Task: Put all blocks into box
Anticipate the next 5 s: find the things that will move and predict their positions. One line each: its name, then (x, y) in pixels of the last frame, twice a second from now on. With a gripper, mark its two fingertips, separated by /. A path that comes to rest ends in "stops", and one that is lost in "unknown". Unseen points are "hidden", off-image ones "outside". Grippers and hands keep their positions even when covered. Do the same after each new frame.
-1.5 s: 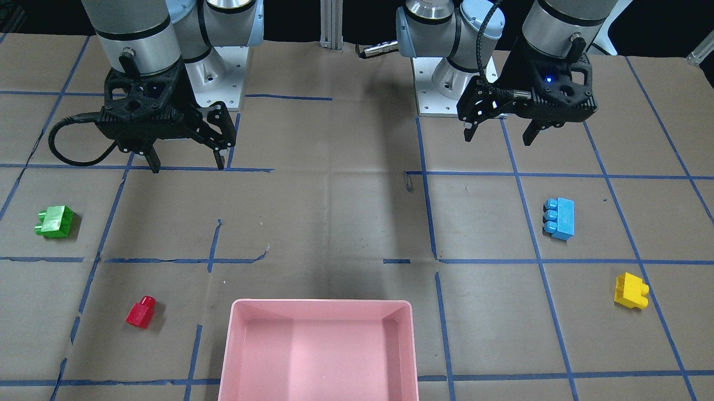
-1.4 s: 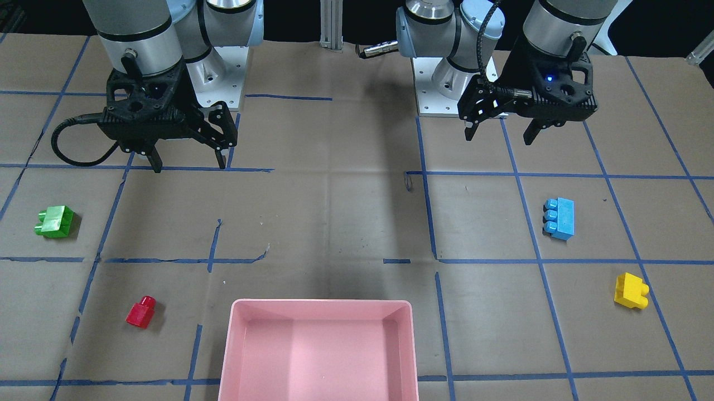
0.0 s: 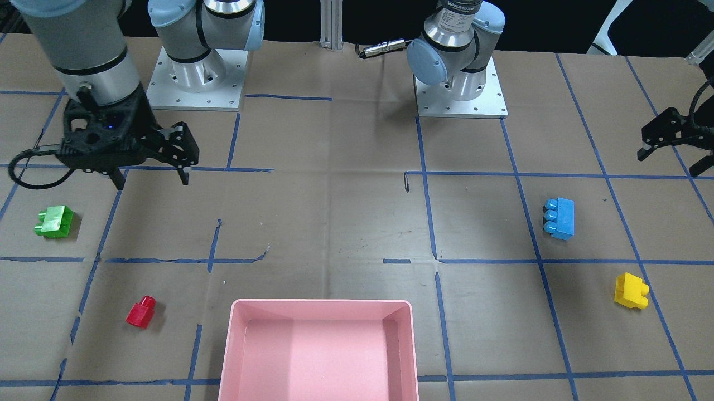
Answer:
green block: (55, 222) (55, 222) (55, 222) (55, 222) (55, 222) (55, 222) (55, 222) (54, 222) (53, 223) (50, 219) (41, 215)
blue block: (559, 218) (559, 218) (559, 218) (559, 218) (559, 218) (559, 218) (563, 218) (591, 215) (619, 211) (621, 227) (567, 270)
robot's left gripper: (686, 174)/(638, 160) (653, 203)/(611, 193) (611, 225)/(573, 216) (584, 227)/(549, 218) (575, 231)/(541, 220) (568, 229)/(538, 217) (565, 227)/(542, 218) (577, 226)/(554, 218) (623, 221)/(595, 214) (641, 232)/(609, 227) (576, 289)/(541, 289)
robot's right gripper: (184, 182)/(126, 186) (104, 187)/(45, 193) (73, 201)/(16, 207) (71, 210)/(19, 215) (63, 218)/(17, 222) (61, 225)/(17, 228) (70, 226)/(28, 230) (69, 224)/(28, 227) (72, 223)/(33, 225) (67, 218)/(37, 219) (54, 204)/(25, 204)

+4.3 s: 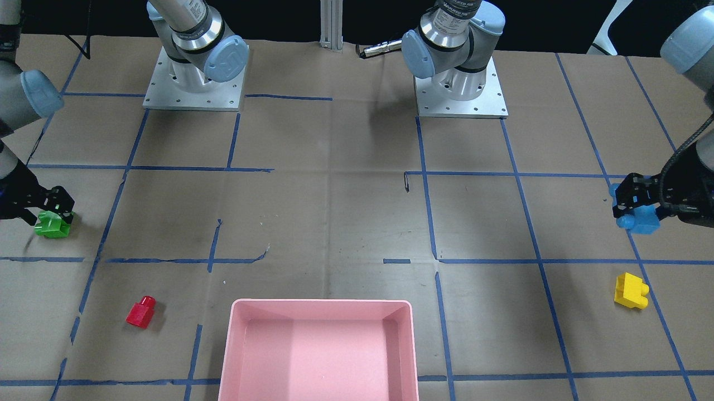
green block: (52, 223) (47, 213) (31, 220) (15, 227) (21, 239) (108, 269) (196, 300) (278, 333) (353, 363) hidden hidden
blue block: (636, 209) (600, 253) (515, 295) (429, 337) (362, 370) (363, 373) (365, 376) (366, 377) (368, 378) (375, 382) (375, 382)
robot's left gripper: (644, 222)/(612, 216) (615, 264)/(581, 261) (491, 319)/(455, 324) (400, 368)/(365, 378) (389, 378)/(351, 389) (424, 348)/(369, 362) (507, 287)/(450, 295) (603, 260)/(549, 261) (704, 259)/(651, 252) outside/(677, 271) (698, 309)/(654, 293)
robot's right gripper: (70, 220)/(34, 222) (63, 211)/(35, 211) (38, 199)/(7, 200) (13, 212)/outside (28, 236)/outside (84, 254)/(41, 274) (201, 283)/(164, 310) (329, 319)/(297, 343) (362, 333)/(320, 365) (343, 340)/(291, 376) (225, 344)/(159, 367)

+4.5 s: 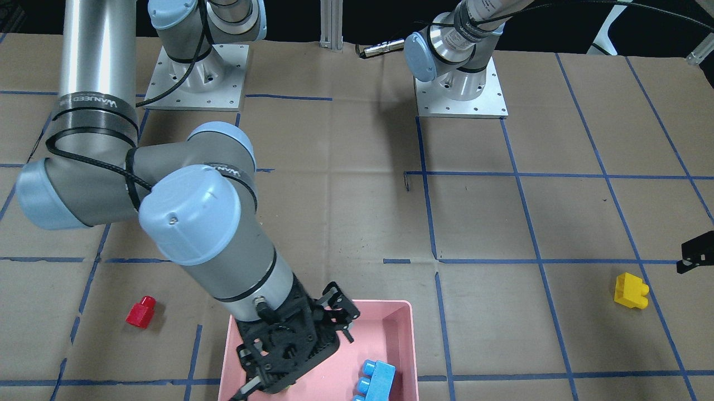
yellow block: (631, 291) (631, 291) (631, 291) (632, 291) (636, 293) (639, 294) (625, 298) (595, 302) (564, 307) (461, 344) (392, 384)
red block: (141, 312) (141, 312) (141, 312) (141, 312) (141, 312) (141, 312) (141, 312) (141, 312) (141, 312) (137, 315) (107, 317)
robot's left gripper: outside/(678, 269) (700, 309)/(655, 292) (670, 303)/(631, 288) (652, 298)/(616, 282) (646, 296)/(616, 284) (646, 298)/(621, 288) (665, 299)/(638, 288) (688, 292)/(653, 280) (606, 300)/(569, 295) (471, 329)/(436, 334) (396, 375)/(363, 383)
robot's right gripper: (347, 338)/(295, 375) (234, 345)/(169, 369) (142, 334)/(72, 340) (132, 318)/(72, 316) (142, 308)/(92, 304) (155, 303)/(109, 299) (156, 311)/(110, 307) (160, 312)/(115, 309) (157, 312)/(123, 309) (150, 313)/(133, 312) (124, 314)/(105, 313)

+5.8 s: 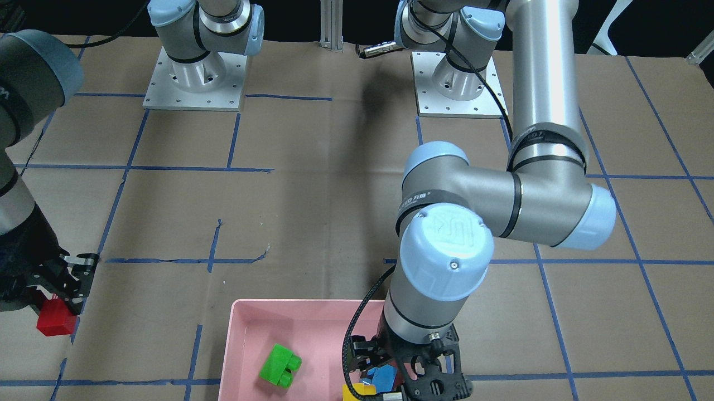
red block: (57, 315) (165, 330) (273, 345) (298, 359) (317, 372) stops
robot's left gripper: (422, 360)/(368, 369) (511, 284)/(453, 285) (543, 210)/(489, 209) (536, 177)/(481, 175) (532, 171)/(477, 169) stops
robot's right gripper: (83, 310)/(56, 312) (184, 307)/(159, 311) (289, 337)/(267, 340) (326, 362)/(289, 369) (337, 369)/(278, 383) (310, 340)/(251, 351) (267, 245)/(207, 254) (257, 154)/(202, 160) (245, 138)/(193, 141) (236, 139)/(184, 140) (225, 142)/(173, 142)

